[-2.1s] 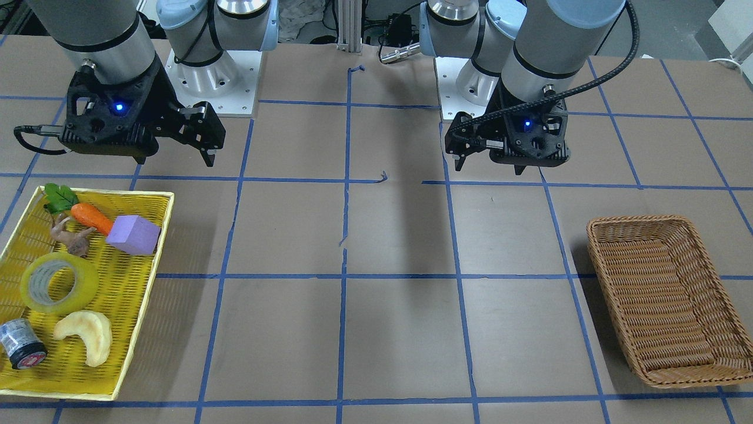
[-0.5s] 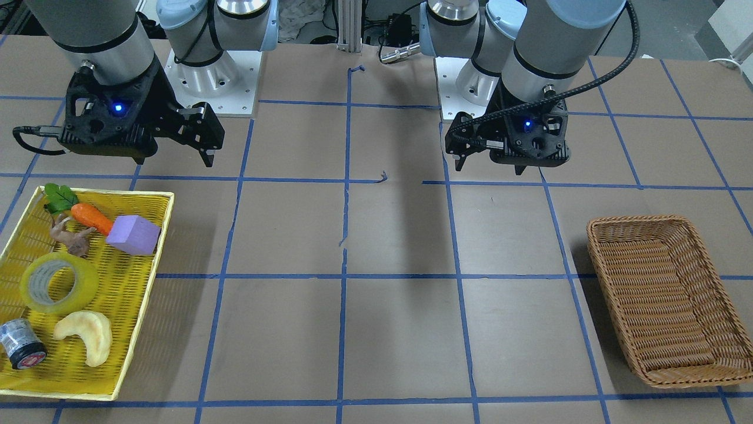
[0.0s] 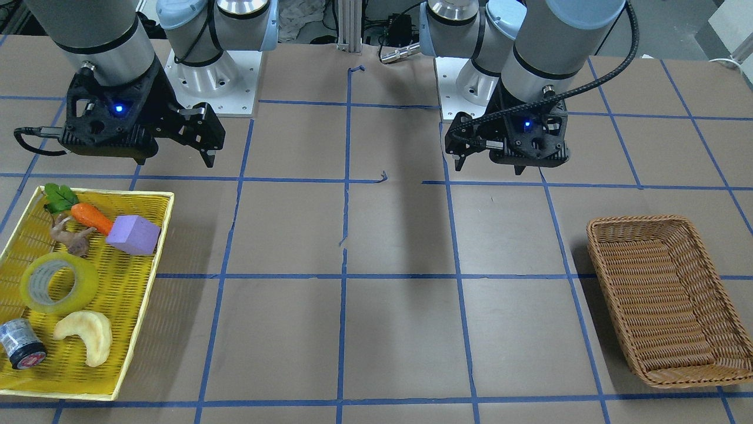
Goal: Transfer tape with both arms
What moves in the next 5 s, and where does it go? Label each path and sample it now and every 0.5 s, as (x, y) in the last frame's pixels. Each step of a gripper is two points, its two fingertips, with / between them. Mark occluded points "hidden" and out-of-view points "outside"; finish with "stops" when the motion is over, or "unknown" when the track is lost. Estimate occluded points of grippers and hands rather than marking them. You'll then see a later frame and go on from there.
yellow tape roll: (59, 283) (59, 283) (59, 283) (59, 283) (59, 283) (63, 286) (74, 294) (85, 302) (158, 306) (238, 303) (288, 296)
robot's right gripper: (208, 162)/(146, 159) (192, 169)/(129, 168) (108, 215)/(47, 219) (54, 263)/outside (45, 280)/outside (54, 283)/(19, 290) (35, 289)/(23, 291) (29, 306)/(15, 309) (165, 312)/(152, 315) (302, 298)/(291, 299) (334, 289)/(324, 291)

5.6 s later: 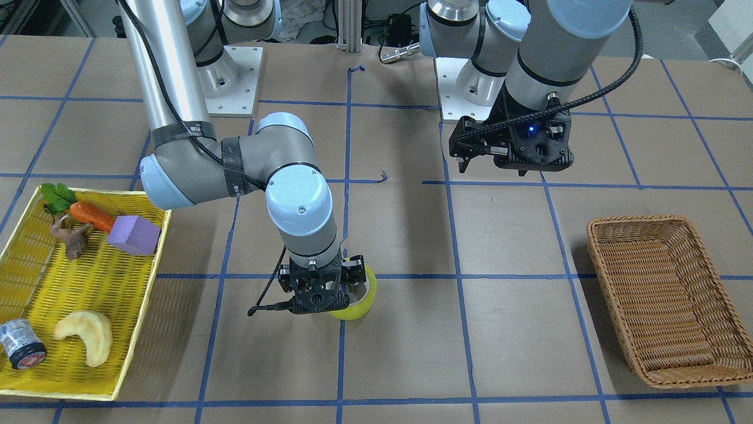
yellow tape roll: (348, 289) (348, 289) (348, 289) (348, 289) (348, 289) (348, 288) (347, 288) (377, 288) (461, 284) (577, 269) (626, 270)
robot's left gripper: (517, 172)/(464, 169) (500, 182)/(447, 177) (456, 234)/(405, 229) (412, 280)/(364, 275) (391, 299)/(347, 294) (389, 288)/(350, 283) (381, 291)/(357, 288) (384, 292)/(374, 291) (491, 290)/(481, 289) (608, 275)/(598, 274) (680, 267)/(669, 266)
robot's right gripper: (345, 286)/(309, 290) (305, 236)/(250, 239) (230, 171)/(169, 170) (208, 162)/(145, 159) (214, 162)/(151, 160) stops

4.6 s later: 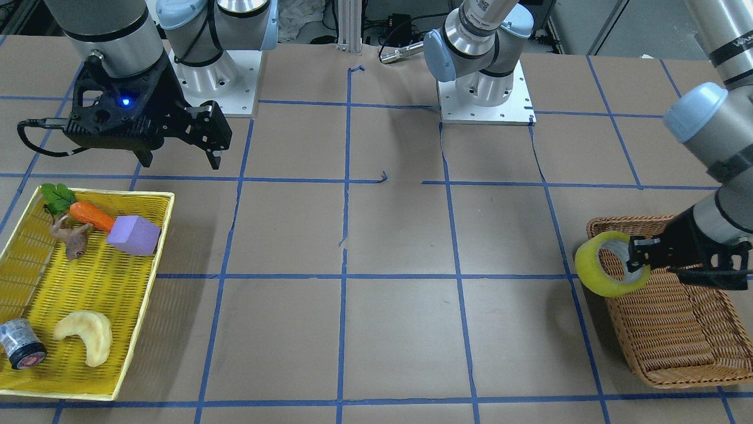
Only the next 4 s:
yellow tape roll: (612, 264) (632, 273) (653, 282) (668, 289) stops
robot's left gripper: (638, 270)/(627, 269) (688, 271)/(678, 269) (694, 288)/(684, 287) (714, 290)/(680, 290) (690, 276)/(642, 276) (603, 233)/(554, 233) (545, 195)/(493, 190) (522, 187)/(469, 181) (515, 186)/(462, 179)

